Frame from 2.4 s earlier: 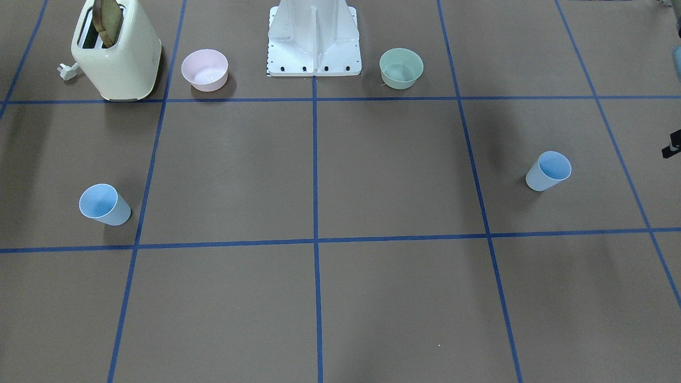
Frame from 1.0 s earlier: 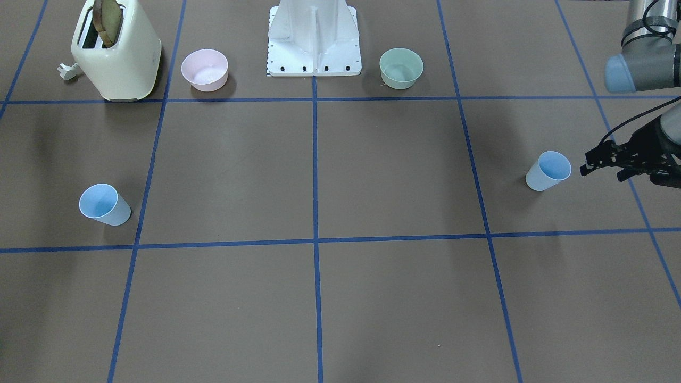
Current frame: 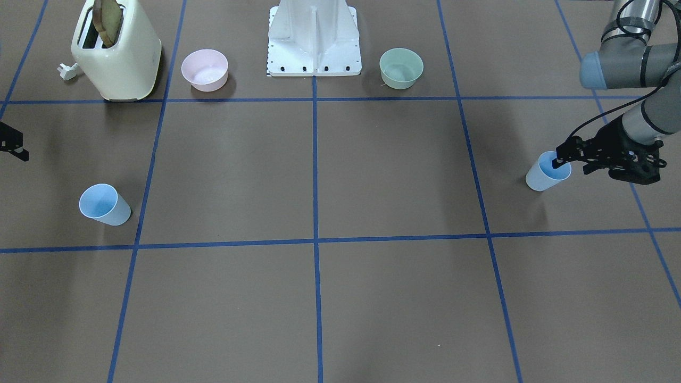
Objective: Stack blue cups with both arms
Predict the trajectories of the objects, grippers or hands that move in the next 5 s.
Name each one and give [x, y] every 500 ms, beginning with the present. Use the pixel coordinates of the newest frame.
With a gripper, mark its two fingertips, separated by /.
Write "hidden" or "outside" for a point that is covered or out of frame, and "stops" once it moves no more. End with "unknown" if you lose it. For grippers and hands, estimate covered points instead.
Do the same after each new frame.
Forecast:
light blue cup: [548, 171] [548, 171] [540, 169] [532, 166] [470, 163] [406, 160] [370, 164] [349, 170] [330, 176] [326, 177] [322, 179]
robot's left gripper: [583, 172]/[554, 166] [573, 170]/[549, 165] [557, 168]/[553, 167] [548, 167]/[547, 166] [498, 166]/[497, 166] [421, 157]/[420, 157] [384, 161]/[383, 161] [362, 165]/[361, 165] [345, 173]/[344, 173] [339, 176]/[338, 176] [337, 175]/[336, 175]
robot's right gripper: [26, 158]/outside [35, 160]/outside [46, 166]/[0, 179] [51, 168]/[6, 181] [61, 174]/[18, 187] [81, 180]/[40, 193] [99, 187]/[61, 199] [100, 195]/[63, 207] [100, 206]/[63, 218] [100, 207]/[64, 220] [103, 205]/[69, 217]

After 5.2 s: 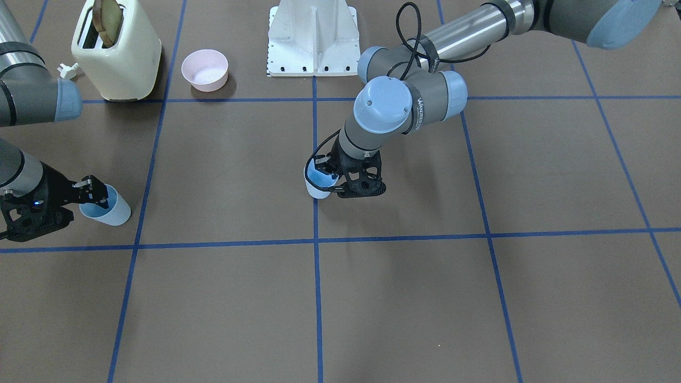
light blue cup: [104, 204] [108, 203] [128, 199] [151, 194] [188, 185] [250, 168] [283, 157] [307, 150] [314, 152] [320, 155] [322, 161]
robot's left gripper: [336, 174]/[335, 174] [347, 174]/[322, 173] [375, 174]/[339, 174] [439, 174]/[400, 171] [496, 181]/[456, 173] [520, 187]/[482, 177] [530, 198]/[494, 187] [532, 199]/[497, 189] stops
robot's right gripper: [106, 205]/[74, 216] [104, 207]/[85, 214] [99, 209]/[98, 209] [116, 205]/[115, 206] [175, 190]/[174, 190] [236, 172]/[234, 172] [273, 159]/[272, 159] [293, 151]/[292, 151] [300, 152]/[299, 152] [304, 156]/[303, 157] [304, 165]/[303, 165]

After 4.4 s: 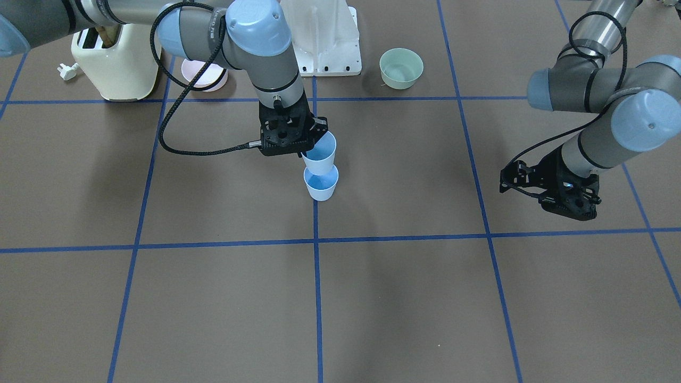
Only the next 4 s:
light blue cup: [319, 153] [321, 160] [323, 166] [323, 171] [321, 175] stops
robot's left gripper: [537, 199]/[502, 189] [537, 199]/[502, 189] [537, 199]/[502, 189] [537, 199]/[502, 189] [537, 199]/[502, 189] [546, 201]/[509, 191] [582, 205]/[542, 194] [677, 202]/[631, 189] outside
robot's right gripper: [303, 155]/[302, 155] [303, 162]/[302, 162] [308, 169]/[306, 169] [307, 170]/[306, 170] [319, 168]/[291, 171] [314, 171]/[270, 176] [201, 203]/[152, 208] [65, 225]/[11, 224] outside

